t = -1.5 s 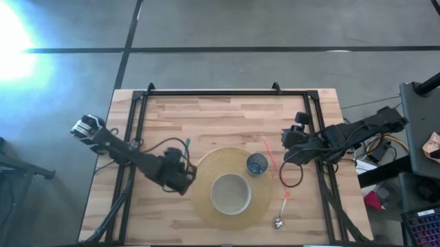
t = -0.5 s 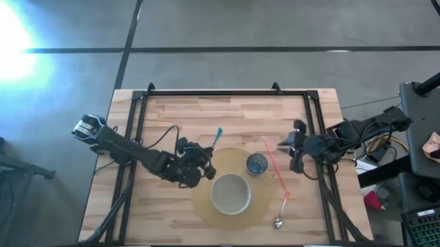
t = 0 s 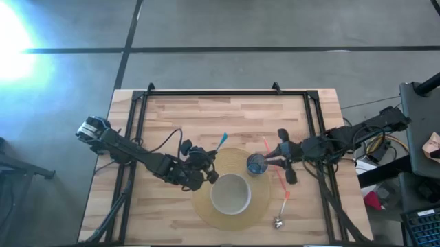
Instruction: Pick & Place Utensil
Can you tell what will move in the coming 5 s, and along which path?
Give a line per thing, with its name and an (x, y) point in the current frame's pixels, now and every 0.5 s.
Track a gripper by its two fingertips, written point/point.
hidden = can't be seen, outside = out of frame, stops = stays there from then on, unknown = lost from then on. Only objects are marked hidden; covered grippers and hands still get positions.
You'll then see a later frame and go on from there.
fork with blue handle: (218, 148) (222, 147) (225, 147) (228, 147) (229, 146) (229, 146) (229, 146) (230, 146) (231, 145) (242, 144) (241, 149)
robot's left gripper: (216, 152)/(216, 152) (220, 151)/(221, 151) (226, 149)/(227, 149) (227, 149)/(228, 149) (227, 149)/(228, 149) (227, 149)/(228, 149) (227, 149)/(227, 149) (227, 148)/(228, 149) (227, 147)/(230, 152) (219, 142)/(223, 149) (204, 129)/(209, 136)
robot's right gripper: (263, 162)/(263, 159) (250, 162)/(250, 159) (248, 143)/(249, 139) (246, 144)/(249, 135) (237, 146)/(241, 135) (233, 144)/(238, 134) (233, 139)/(234, 135) (233, 138)/(233, 138) (236, 139)/(236, 139) (249, 133)/(249, 133) (240, 136)/(240, 136)

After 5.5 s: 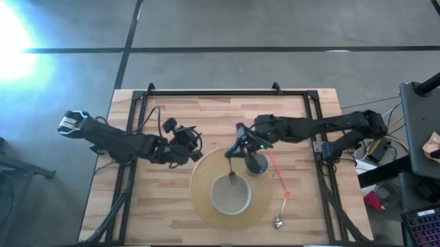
fork with blue handle: (231, 168) (223, 175) (223, 175) (224, 177) (226, 178) (230, 180) (231, 181) (231, 181) (231, 181) (232, 187) (230, 187)
robot's right gripper: (225, 156)/(225, 156) (216, 162)/(216, 162) (214, 163)/(214, 163) (215, 165)/(215, 165) (217, 167)/(217, 166) (218, 168)/(218, 166) (220, 168)/(220, 167) (220, 168)/(220, 167) (220, 168)/(220, 167) (222, 170)/(221, 165) (230, 167)/(228, 161)

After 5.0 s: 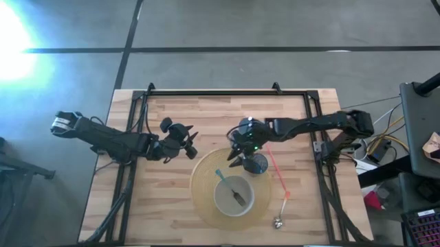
robot's right gripper: (230, 167)/(228, 161) (250, 173)/(249, 168) (268, 175)/(268, 170) (279, 176)/(280, 173) (287, 179)/(289, 176) (288, 178)/(291, 175) (283, 183)/(287, 178) (280, 185)/(285, 180) (280, 185)/(284, 182) (284, 182)/(285, 181) (290, 175)/(290, 175)

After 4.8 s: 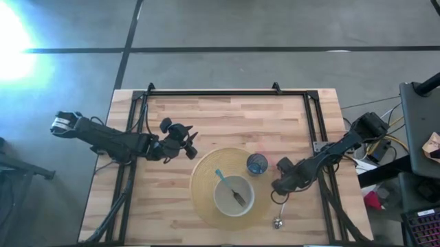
red straw: (272, 164) (280, 154) (280, 144) (273, 133) (267, 136) (261, 143) (255, 148) (249, 150) (243, 152) (238, 153) (237, 153)
robot's left gripper: (192, 127)/(197, 132) (192, 127)/(197, 132) (192, 127)/(197, 132) (193, 127)/(197, 132) (194, 128)/(198, 133) (201, 132)/(205, 137) (221, 142)/(222, 150) (231, 145)/(231, 154) (239, 151)/(239, 160) (239, 150)/(239, 158) (239, 154)/(239, 154)
robot's right gripper: (287, 178)/(287, 178) (293, 170)/(293, 170) (291, 160)/(291, 160) (283, 147)/(283, 147) (269, 149)/(269, 149) (265, 153)/(265, 153) (264, 153)/(264, 153) (255, 158)/(255, 158) (249, 157)/(249, 157) (245, 158)/(245, 158) (245, 160)/(245, 160)

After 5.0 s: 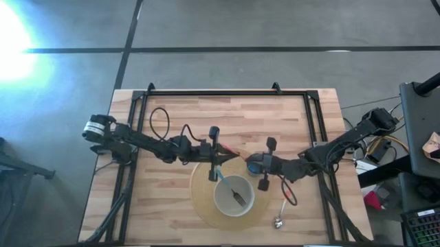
red straw: (237, 153) (237, 154) (236, 155) (236, 155) (236, 155) (236, 154) (237, 152) (238, 152) (253, 143) (263, 147) (265, 149)
robot's left gripper: (239, 154)/(239, 154) (239, 155)/(239, 155) (239, 157)/(239, 157) (240, 157)/(240, 157) (240, 157)/(240, 157) (240, 156)/(240, 156) (239, 155)/(239, 155) (239, 153)/(239, 160) (236, 149)/(236, 158) (231, 147)/(232, 156) (231, 147)/(232, 156)
robot's right gripper: (245, 160)/(245, 160) (245, 161)/(245, 161) (245, 163)/(247, 155) (242, 161)/(243, 151) (231, 154)/(232, 145) (233, 149)/(233, 147) (233, 149)/(233, 149) (234, 149)/(234, 149) (247, 141)/(247, 141) (265, 135)/(265, 135) (266, 136)/(266, 136)

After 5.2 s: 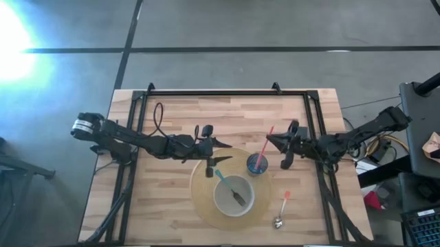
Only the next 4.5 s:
robot's right gripper: (266, 136)/(266, 136) (266, 139)/(266, 139) (267, 141)/(267, 141) (266, 141)/(266, 141) (266, 143)/(266, 143) (265, 145)/(266, 141) (265, 146)/(267, 140) (267, 147)/(270, 141) (269, 157)/(271, 151) (273, 170)/(274, 164)

